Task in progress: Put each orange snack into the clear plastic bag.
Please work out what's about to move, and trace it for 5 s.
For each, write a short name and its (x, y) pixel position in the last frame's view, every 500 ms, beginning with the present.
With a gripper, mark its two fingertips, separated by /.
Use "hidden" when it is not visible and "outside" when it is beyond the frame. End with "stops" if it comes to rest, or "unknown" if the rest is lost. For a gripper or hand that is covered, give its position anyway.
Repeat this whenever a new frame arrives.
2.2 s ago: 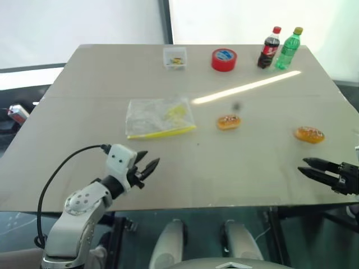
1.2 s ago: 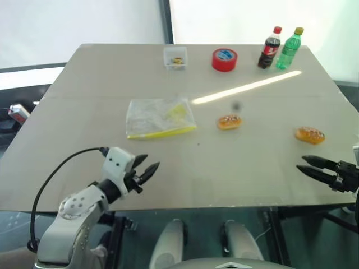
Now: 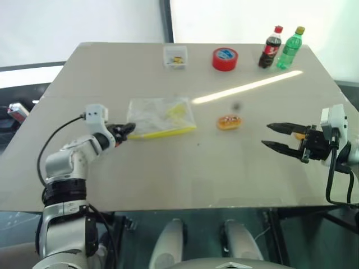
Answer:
clear plastic bag with yellow zipper: (160, 118) (175, 116) (180, 119) (174, 126) (169, 124) (169, 116) (167, 110) stops
left gripper: (129, 126)/(136, 124) (148, 133)/(152, 126) (157, 142)/(160, 135) (158, 147)/(161, 146) (154, 146)/(156, 145) (149, 131)/(152, 133) (164, 117)/(170, 126) (157, 118)/(160, 124) (156, 119)/(157, 120) (156, 118)/(158, 119) (159, 118)/(160, 119)
right gripper: (266, 126)/(261, 141) (253, 125)/(247, 140) (233, 123)/(228, 137) (207, 119)/(205, 131) (187, 122)/(189, 130) (186, 119)/(187, 122) (184, 111)/(185, 113) (182, 111)/(182, 113) (184, 106)/(182, 113) (189, 106)/(186, 115) (188, 110)/(187, 116)

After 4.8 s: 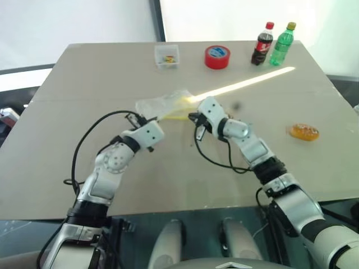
clear plastic bag with yellow zipper: (167, 108) (168, 108) (170, 107) (177, 105) (179, 105) (179, 105) (183, 105) (189, 105) (195, 107) (201, 112) (200, 112)
orange bread snack: hidden hidden hidden (223, 120) (223, 121) (223, 123) (221, 121) (219, 119) (218, 119) (217, 118) (209, 116)
left gripper: (157, 117)/(158, 119) (161, 118)/(162, 120) (165, 119)/(167, 120) (167, 117)/(168, 118) (168, 116)/(169, 118) (168, 117)/(169, 119) (172, 118)/(173, 119) (177, 117)/(178, 119) (183, 119)/(184, 121) (190, 122)/(191, 124) (190, 120)/(191, 122)
right gripper: (188, 114)/(188, 117) (187, 104)/(186, 115) (187, 95)/(187, 114) (224, 102)/(216, 120) (234, 109)/(225, 127) (226, 114)/(219, 132) (224, 115)/(218, 127) (222, 114)/(216, 122) (220, 114)/(215, 120) (216, 115)/(213, 119) (214, 114)/(212, 118)

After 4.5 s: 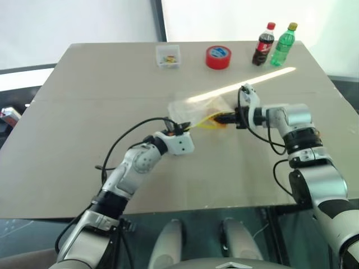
orange bread snack: (217, 118) (209, 116) (201, 113) (197, 112) stops
orange bread snack: (305, 133) (305, 133) (305, 133) hidden (305, 133) (305, 133) (305, 133) (252, 122) (226, 117) (212, 115) (211, 116)
left gripper: (190, 122)/(191, 124) (190, 120)/(191, 122) (190, 119)/(191, 121) (188, 117)/(189, 119) (188, 119)/(189, 121) (187, 119)/(188, 121) (187, 119)/(188, 121) (188, 120)/(189, 122) (188, 120)/(189, 122) (195, 118)/(196, 120) (196, 119)/(197, 121)
right gripper: (216, 115)/(213, 119) (214, 114)/(212, 118) (213, 114)/(211, 116) (227, 117)/(224, 120) (285, 122)/(276, 133) (303, 124)/(295, 134) (306, 127)/(302, 133) (255, 116)/(251, 124) (231, 113)/(228, 120) (214, 112)/(213, 117) (225, 110)/(222, 122)

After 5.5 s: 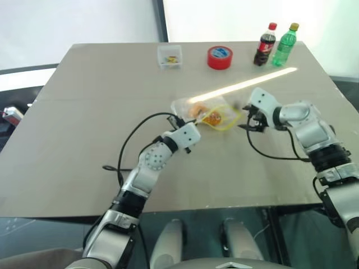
clear plastic bag with yellow zipper: (205, 113) (205, 112) (227, 93) (226, 107) (225, 109) (226, 109) (226, 110) (226, 110) (225, 113) stops
orange bread snack: (199, 111) (199, 111) (210, 103) (203, 114) (205, 115) stops
orange bread snack: (211, 118) (212, 118) (234, 101) (228, 117) (229, 119) stops
left gripper: (196, 119)/(197, 121) (195, 120)/(196, 122) (199, 82)/(200, 86) (200, 90)/(202, 94) (201, 93)/(203, 96) (203, 94)/(204, 96) (203, 94)/(204, 96) (203, 94)/(204, 97) (203, 98)/(204, 100) stops
right gripper: (242, 108)/(237, 126) (238, 113)/(237, 116) (259, 68)/(258, 72) (242, 84)/(239, 96) (208, 91)/(207, 103) (205, 92)/(206, 104) (205, 95)/(206, 99) (205, 95)/(205, 99) (205, 99)/(205, 103) (208, 99)/(208, 103) (211, 99)/(212, 104)

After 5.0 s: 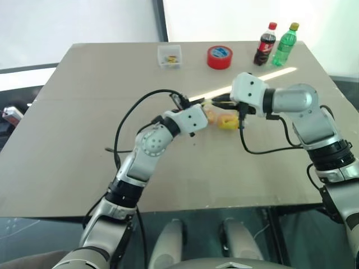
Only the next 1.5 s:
clear plastic bag with yellow zipper: (225, 113) (223, 116) (223, 116) (223, 103)
orange bread snack: (206, 117) (204, 117) (203, 116) (201, 109)
orange bread snack: (229, 122) (229, 123) (228, 122) (227, 113)
left gripper: (204, 98)/(205, 100) (198, 103)/(199, 105) (195, 104)/(196, 105) (195, 83)/(196, 85)
right gripper: (211, 99)/(212, 104) (221, 104)/(222, 108) (240, 106)/(241, 110) (251, 88)/(251, 92)

